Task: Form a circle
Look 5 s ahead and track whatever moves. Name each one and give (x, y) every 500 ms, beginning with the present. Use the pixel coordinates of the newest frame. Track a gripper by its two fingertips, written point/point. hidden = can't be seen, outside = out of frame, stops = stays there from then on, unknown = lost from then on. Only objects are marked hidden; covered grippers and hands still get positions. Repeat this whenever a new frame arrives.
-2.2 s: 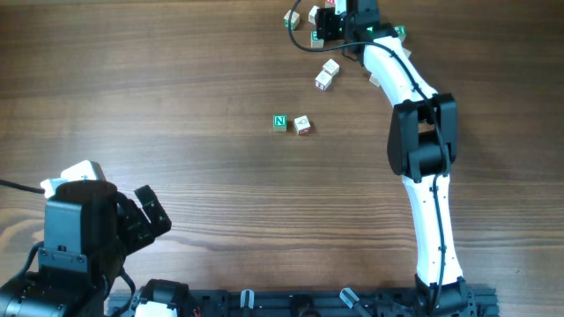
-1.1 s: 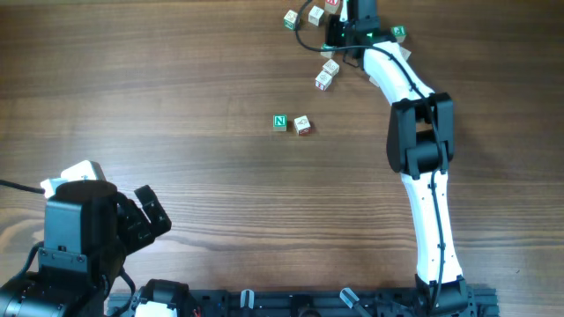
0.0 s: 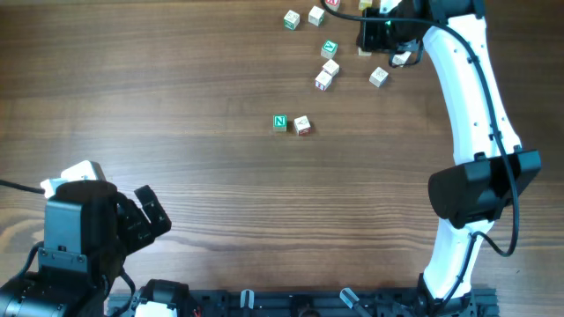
yellow-sided block with ball picture: hidden (348, 91) hidden hidden hidden (332, 114) (331, 115) (327, 116) (324, 116) stops
robot's right gripper: (360, 45)/(372, 46) (320, 110)/(331, 110) (325, 117)/(343, 117) (333, 77)/(357, 80) (355, 102)/(358, 103) (345, 104)/(347, 105) (341, 105)/(342, 105) (335, 108)/(335, 108) (338, 100)/(339, 100) (329, 98)/(330, 98) (328, 104)/(329, 104)

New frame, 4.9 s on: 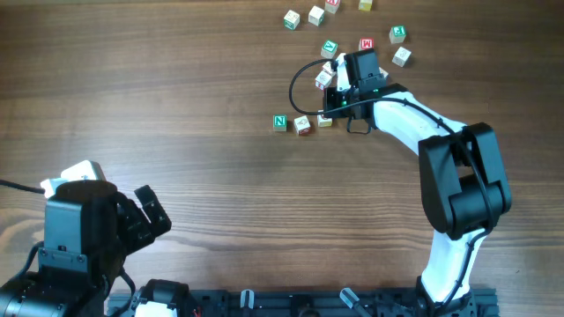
white block with red side: (302, 125) (302, 125) (302, 125) (302, 125) (302, 125) (302, 125) (300, 125) (296, 125) (291, 125) stops
yellow-sided block with ball picture: (324, 119) (324, 120) (323, 121) (321, 121) (319, 122) (316, 123) (314, 124) (309, 125) (304, 126) stops
robot's right gripper: (328, 103)/(329, 103) (340, 106)/(340, 106) (331, 116)/(331, 116) (331, 121)/(331, 121) (328, 123)/(328, 123) (327, 123)/(328, 123) (324, 122)/(325, 122) (319, 126)/(320, 126) (312, 130)/(312, 130) (327, 107)/(327, 107) (262, 101)/(263, 101)

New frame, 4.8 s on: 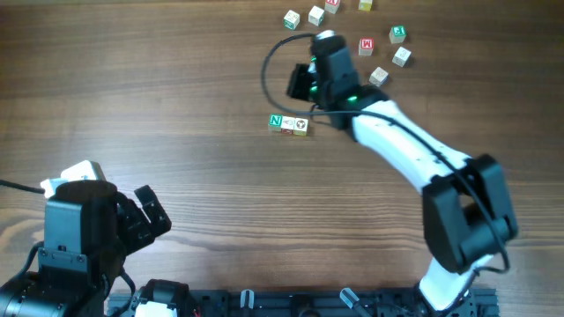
robot's right gripper: (292, 77)/(292, 77) (249, 113)/(249, 113) (250, 121)/(251, 121) (262, 119)/(262, 119) (266, 119)/(266, 119) (269, 122)/(270, 122) (272, 124)/(273, 124) (267, 123)/(267, 123) (284, 144)/(285, 144) (290, 141)/(291, 141) (294, 141)/(294, 141)

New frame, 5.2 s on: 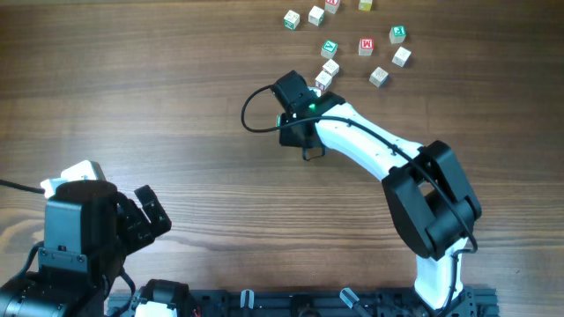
robot's right gripper: (298, 136)/(299, 136) (298, 137)/(299, 137) (298, 140)/(298, 140) (297, 139)/(297, 139) (296, 138)/(297, 138) (296, 137)/(296, 137) (295, 137)/(296, 137) (296, 136)/(296, 136) (300, 146)/(301, 146) (313, 142)/(314, 142) (311, 140)/(312, 140)

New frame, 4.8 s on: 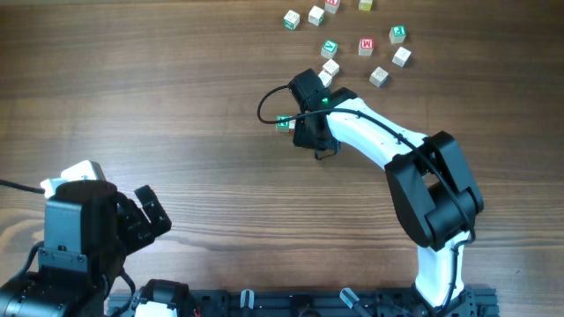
robot's right gripper: (312, 141)/(312, 141) (310, 139)/(311, 139) (315, 146)/(315, 146) (327, 131)/(328, 131) (322, 129)/(323, 129) (320, 128)/(320, 128) (320, 130)/(321, 130) (322, 124)/(322, 124) (319, 121)/(319, 121) stops

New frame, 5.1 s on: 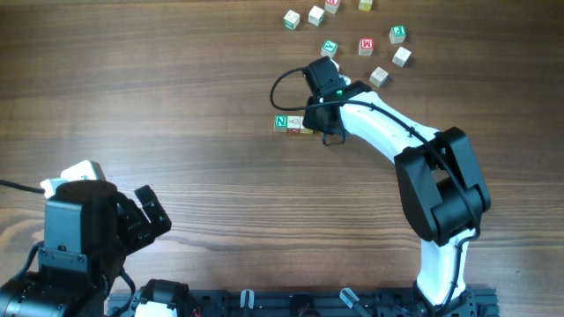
robot's left gripper: (98, 211)/(155, 184) (98, 211)/(155, 184) (98, 211)/(155, 184) (98, 211)/(155, 184) (98, 211)/(155, 185) (98, 211)/(155, 185) (98, 211)/(155, 185) (98, 211)/(155, 185) (98, 195)/(155, 171) (118, 163)/(172, 157) (130, 165)/(180, 159)
robot's right gripper: (323, 122)/(323, 122) (370, 75)/(384, 80) (467, 113)/(523, 136) (497, 172)/(552, 198) (458, 151)/(505, 161) (475, 153)/(495, 177) (462, 154)/(499, 174) stops

